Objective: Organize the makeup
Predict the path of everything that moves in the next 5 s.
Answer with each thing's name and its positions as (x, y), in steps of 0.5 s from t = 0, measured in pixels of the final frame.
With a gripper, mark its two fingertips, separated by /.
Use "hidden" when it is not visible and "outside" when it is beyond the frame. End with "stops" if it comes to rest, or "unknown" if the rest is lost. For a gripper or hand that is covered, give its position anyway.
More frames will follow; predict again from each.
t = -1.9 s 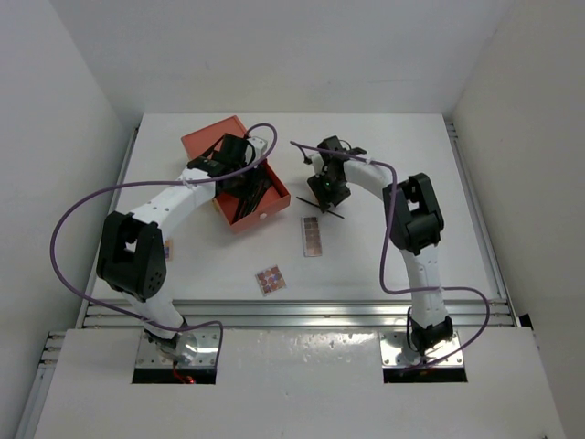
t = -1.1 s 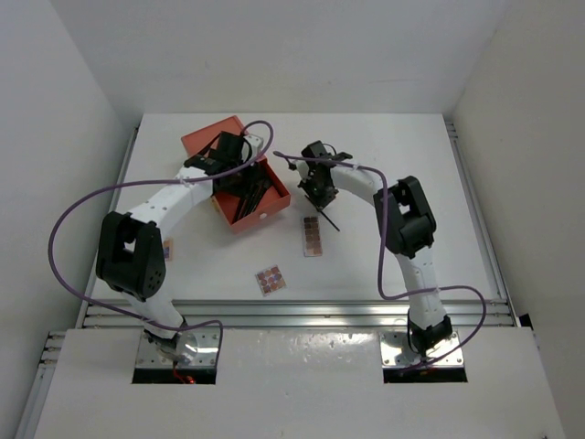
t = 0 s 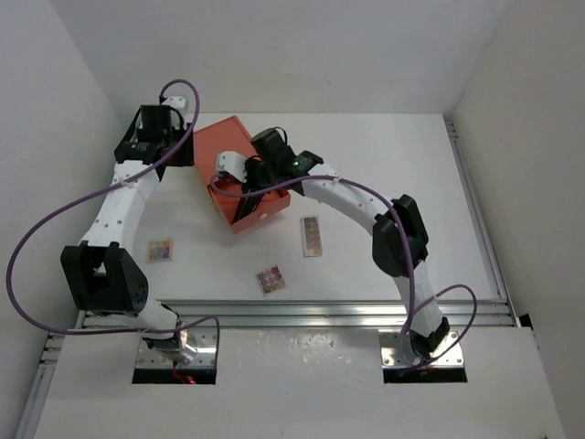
red drawer: (249, 193) (249, 193) (249, 193) (249, 193) (229, 163) (227, 152) (228, 149) stops
robot's left gripper: (177, 156)/(191, 156) (182, 158)/(196, 159) (193, 153)/(207, 154) (197, 156)/(210, 158) (197, 155)/(210, 158) (200, 152)/(212, 155) stops
robot's right gripper: (249, 184)/(249, 183) (250, 192)/(252, 173) (272, 184)/(273, 183) (270, 216)/(270, 216) (251, 182)/(251, 181) (246, 181)/(249, 180) (245, 177)/(249, 177) (246, 186)/(258, 184) (241, 184)/(253, 181) (245, 188)/(252, 186) (246, 187)/(253, 185)

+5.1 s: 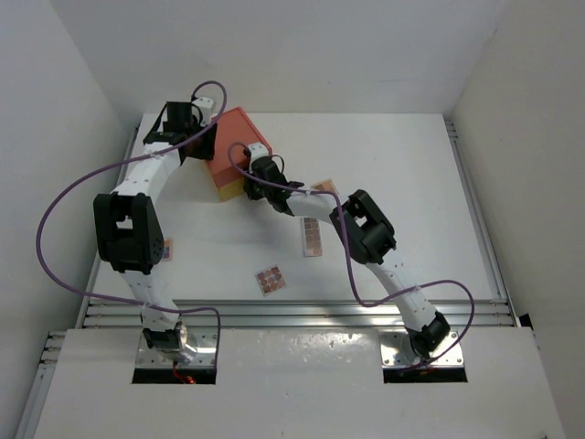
yellow drawer: (233, 164) (235, 167) (235, 167) (234, 166) (233, 164) (233, 163) (235, 166) (248, 180) (261, 198) stops
robot's left gripper: (203, 151)/(215, 153) (203, 151)/(215, 153) (203, 150)/(215, 153) (202, 150)/(215, 153) (202, 150)/(215, 153) (202, 150)/(215, 153) (202, 150)/(215, 153) (203, 150)/(215, 153) (203, 150)/(215, 152) (179, 148)/(208, 152) (141, 239)/(172, 237)
robot's right gripper: (247, 186)/(251, 185) (260, 197)/(261, 197) (252, 201)/(262, 196) (248, 186)/(257, 181) (247, 186)/(256, 183) (249, 186)/(255, 184) (250, 185)/(255, 183) (265, 204)/(270, 201) (276, 223)/(281, 219) (268, 225)/(292, 207) (279, 238)/(301, 218)

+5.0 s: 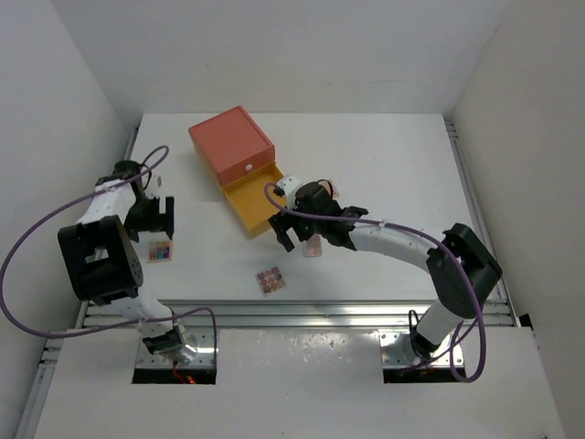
bright multicolor square palette: (160, 251) (160, 251) (163, 248) (173, 242) (191, 234) (191, 234) (192, 234) (196, 232) (227, 218) (246, 212) (262, 208)
robot's left gripper: (141, 239)/(172, 237) (141, 256)/(169, 248) (147, 256)/(174, 249) (162, 247)/(182, 246) (176, 233)/(200, 241) (178, 230)/(201, 240) (182, 229)/(202, 241) (186, 232)/(203, 242) (213, 211)/(226, 228) (255, 192)/(270, 207) (255, 193)/(272, 209)
robot's right gripper: (279, 239)/(301, 218) (268, 246)/(289, 222) (272, 244)/(292, 219) (276, 242)/(297, 216) (293, 245)/(314, 220) (295, 245)/(316, 219) (296, 245)/(317, 220) (299, 242)/(320, 217) (315, 228)/(343, 212) (324, 216)/(354, 208) (316, 230)/(344, 221)

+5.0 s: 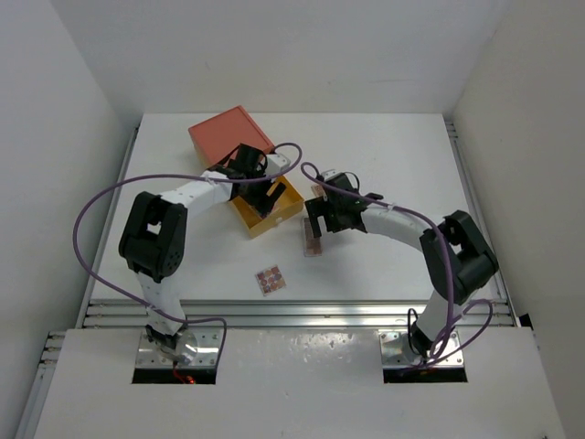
square palette with round pans: (270, 280) (270, 280) (270, 280) (270, 280) (270, 280) (270, 280) (273, 281) (279, 269) (286, 205) (279, 201) (277, 202)
robot's left gripper: (255, 193)/(272, 209) (260, 180)/(275, 196) (270, 261)/(274, 291) (274, 262)/(259, 289) (287, 265)/(262, 283) (284, 276)/(256, 289) (283, 280)/(263, 289) (290, 262)/(278, 279) (277, 193)/(286, 209) (268, 201)/(279, 213) (266, 189)/(283, 205)
robot's right gripper: (316, 230)/(344, 221) (320, 222)/(348, 214) (332, 234)/(362, 226) (339, 246)/(369, 236) (347, 254)/(378, 245) (348, 253)/(379, 244) (349, 254)/(379, 244) (350, 253)/(381, 243) (349, 239)/(381, 234) (340, 222)/(371, 217) (318, 192)/(344, 185)

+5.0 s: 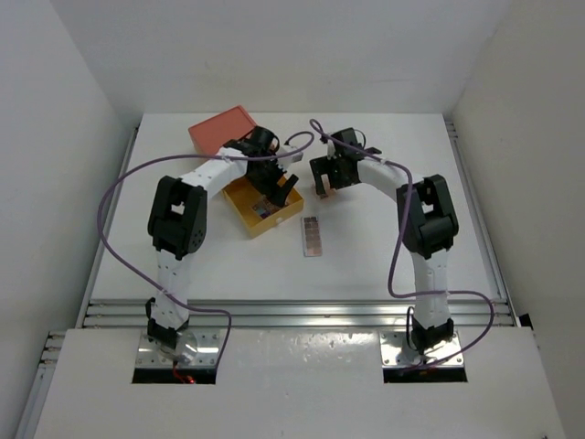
small peach and brown palette: (324, 190) (327, 189) (330, 181) (263, 174) (258, 190) stops
robot's left gripper: (266, 189)/(283, 205) (260, 167)/(279, 182) (230, 142)/(253, 155) (204, 125)/(231, 135) (205, 139)/(232, 147) (206, 138)/(233, 147) (207, 138)/(234, 147) (209, 141)/(235, 150) stops
robot's right gripper: (318, 193)/(344, 185) (319, 197)/(340, 188) (320, 188)/(336, 182) (260, 175)/(277, 165) (254, 202)/(270, 195) (246, 198)/(269, 186) (282, 194)/(311, 183) (304, 237)/(328, 228) (305, 239)/(322, 234) (303, 245)/(326, 237) (317, 245)/(331, 239)

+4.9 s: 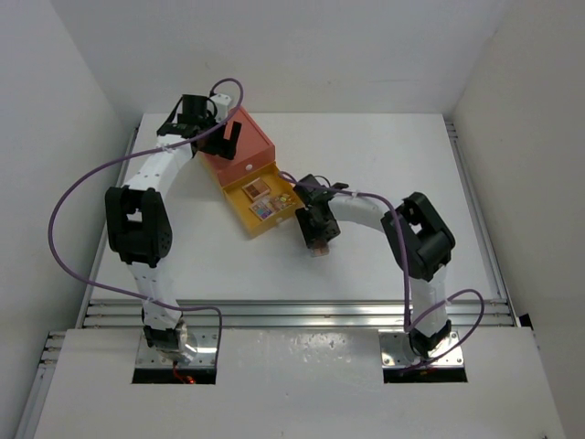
yellow drawer: (261, 198) (261, 198) (261, 198) (261, 198) (261, 198) (261, 198) (251, 187) (233, 165) (230, 162) stops
square palette with round pans: (282, 201) (282, 201) (282, 201) (282, 201) (282, 201) (281, 201) (272, 192) hidden hidden hidden hidden
long brown eyeshadow palette: (316, 236) (308, 201) (270, 191) (264, 190) (263, 189) (263, 189) (257, 184) hidden hidden hidden hidden
robot's left gripper: (208, 144)/(234, 153) (207, 144)/(234, 153) (207, 145)/(233, 153) (207, 144)/(233, 153) (207, 145)/(233, 153) (206, 145)/(232, 153) (206, 145)/(232, 154) (206, 143)/(231, 153) (206, 142)/(231, 152) (199, 138)/(224, 147) (125, 148)/(157, 147)
robot's right gripper: (312, 244)/(327, 240) (315, 210)/(320, 196) (283, 197)/(281, 182) (272, 201)/(269, 181) (270, 182)/(277, 157) (283, 214)/(284, 214) (271, 210)/(271, 209) (254, 181)/(254, 181) (254, 180)/(255, 180) (302, 192)/(330, 183) (379, 217)/(412, 220)

